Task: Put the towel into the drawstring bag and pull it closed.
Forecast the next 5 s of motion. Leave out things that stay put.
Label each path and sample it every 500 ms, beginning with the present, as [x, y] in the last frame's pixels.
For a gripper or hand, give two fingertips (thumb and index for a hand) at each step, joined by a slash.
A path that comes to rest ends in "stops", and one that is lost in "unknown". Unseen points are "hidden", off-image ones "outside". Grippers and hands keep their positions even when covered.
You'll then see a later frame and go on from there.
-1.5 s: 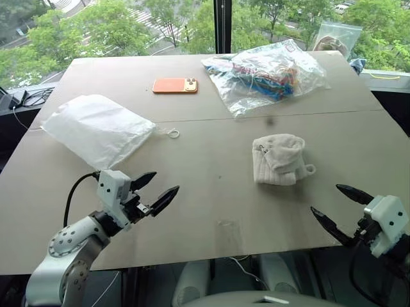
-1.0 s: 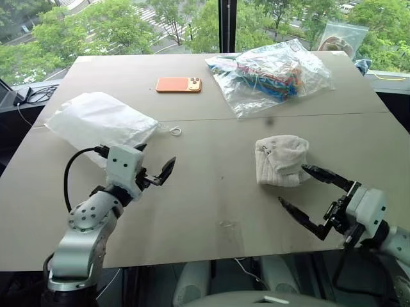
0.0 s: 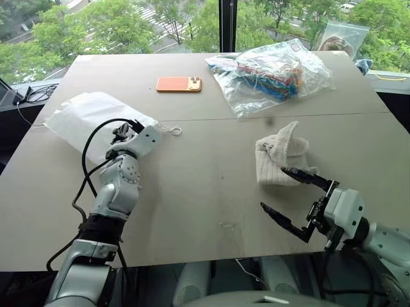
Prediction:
white drawstring bag: [101, 127] [123, 127] [146, 128] [163, 129] [161, 127] [160, 125] [164, 127] [166, 129] [164, 129] stops
folded beige towel: [283, 159] [282, 159] [281, 159] [280, 158] [283, 159] [291, 161] [290, 163] [289, 161] [287, 158] [287, 158] [278, 160]
left gripper: [127, 123]/[133, 127] [147, 130]/[151, 133] [167, 137]/[169, 139] [183, 141]/[184, 143] stops
right gripper: [281, 168]/[260, 203] [277, 165]/[261, 197] [273, 163]/[262, 192] [275, 157]/[266, 183] [252, 102]/[247, 104] [283, 139]/[274, 149] [296, 154]/[286, 167] [291, 160]/[287, 163] [291, 155]/[289, 157] [294, 158]/[292, 160] [283, 161]/[281, 163]

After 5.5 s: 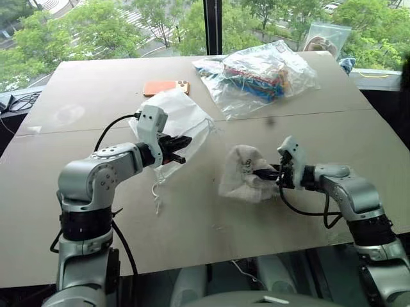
white drawstring bag: [172, 126] [186, 120] [182, 116] [181, 116] [180, 86] [178, 80] [187, 91] [204, 113] [189, 115] [176, 125] [165, 136]
folded beige towel: [249, 175] [211, 164] [211, 153] [203, 154] [204, 135] [206, 128] [208, 134] [208, 145] [209, 148] [200, 152] [187, 157]
left gripper: [191, 138]/[192, 139] [202, 134]/[202, 136] [202, 139]/[204, 141] [204, 131]/[205, 133] [205, 132]/[206, 134] [214, 127]/[215, 129] [211, 126]/[212, 128] [202, 123]/[202, 125] [206, 130]/[207, 132] [207, 132]/[208, 134] [210, 136]/[211, 137]
right gripper: [255, 170]/[253, 173] [220, 160]/[218, 162] [222, 149]/[220, 151] [215, 150]/[213, 152] [214, 132]/[212, 134] [219, 124]/[217, 128] [220, 129]/[217, 133] [217, 138]/[216, 139] [215, 140]/[213, 142] [206, 144]/[205, 147] [193, 152]/[192, 157]
human hand on the right: outside outside outside outside outside [384, 108]/[381, 104] outside outside [393, 70]/[402, 58] outside [393, 116]/[396, 110]

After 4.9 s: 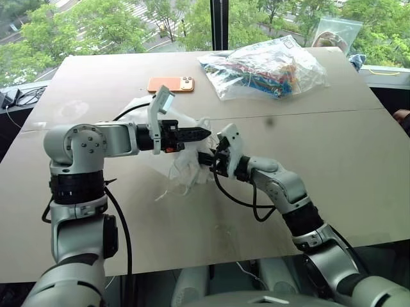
white drawstring bag: [167, 138] [158, 129] [162, 118] [171, 115] [166, 100] [170, 87] [187, 101] [199, 131] [193, 135] [193, 136] [194, 123]
folded beige towel: [189, 158] [181, 153] [186, 148] [197, 147] [187, 138] [189, 127] [201, 132] [200, 139] [195, 140] [195, 141] [196, 130]
left gripper: [211, 132]/[211, 134] [207, 149]/[208, 151] [211, 150]/[211, 152] [204, 145]/[204, 146] [203, 145]/[204, 146] [209, 148]/[209, 150] [220, 155]/[221, 157] [215, 138]/[216, 139] [205, 142]/[206, 143] [206, 143]/[206, 145] [203, 134]/[204, 136]
right gripper: [194, 153]/[193, 157] [189, 151]/[188, 155] [194, 153]/[193, 158] [211, 145]/[197, 156] [194, 147]/[189, 156] [207, 139]/[204, 147] [223, 142]/[219, 153] [220, 141]/[208, 152] [244, 139]/[234, 149] [242, 138]/[237, 141] [264, 114]/[262, 116]
human hand on the right: [393, 117]/[397, 111] [390, 113]/[391, 106] [393, 93]/[401, 89] outside outside outside outside outside outside outside outside

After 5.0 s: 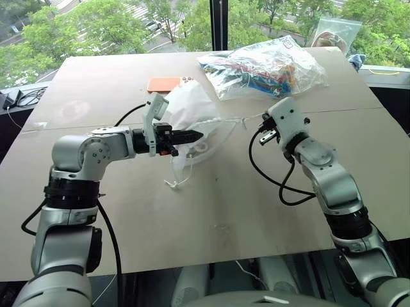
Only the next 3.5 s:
white drawstring bag: [194, 123] [202, 123] [207, 123] [204, 83] [206, 70] [213, 88] [220, 116] [220, 133]
folded beige towel: [196, 130] [204, 129] [209, 129] [213, 94] [212, 99] [216, 104] [221, 119] [220, 130]
left gripper: [203, 134]/[204, 136] [185, 152]/[192, 158] [183, 163]/[190, 170] [148, 100]/[154, 103] [104, 48]/[109, 50] [104, 76]/[107, 77] [160, 145]/[167, 149] [143, 171]/[163, 182]
right gripper: [264, 114]/[262, 116] [256, 115]/[254, 117] [252, 116]/[250, 118] [285, 47]/[281, 48] [337, 0]/[333, 0] [356, 35]/[351, 37] [303, 137]/[295, 142] [327, 159]/[302, 175]

